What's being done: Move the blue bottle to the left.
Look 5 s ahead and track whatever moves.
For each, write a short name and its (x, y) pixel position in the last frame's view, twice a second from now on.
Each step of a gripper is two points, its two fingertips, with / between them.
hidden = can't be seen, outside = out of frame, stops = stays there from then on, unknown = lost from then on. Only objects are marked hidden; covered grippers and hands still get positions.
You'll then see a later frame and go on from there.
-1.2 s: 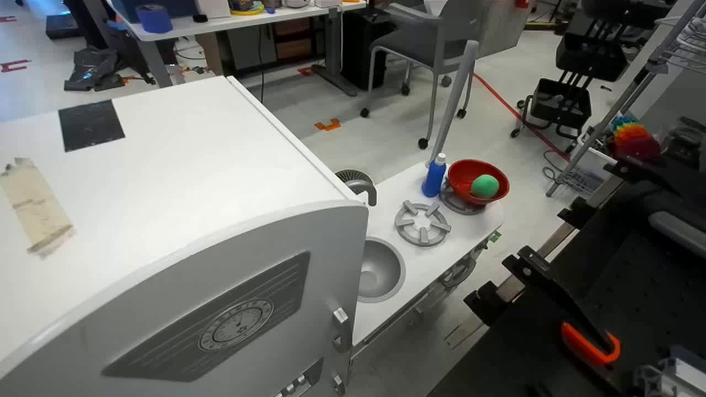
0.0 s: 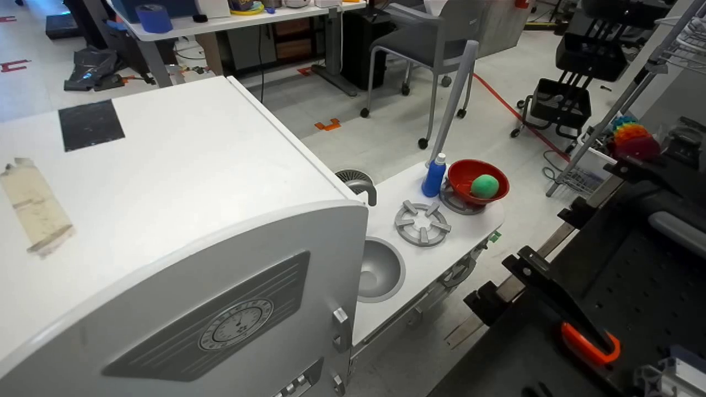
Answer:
blue bottle: (435, 176) (435, 176) (435, 176) (435, 176) (435, 176) (435, 176) (435, 176) (434, 176) (416, 181) (397, 186) (393, 189)
gripper: outside outside (540, 1)/(485, 11) (468, 92)/(424, 95) (460, 138)/(423, 140) (464, 162)/(429, 162) (459, 158)/(425, 159) (448, 162)/(432, 162) (434, 165)/(425, 165) (400, 175)/(390, 175) (400, 175)/(390, 175)

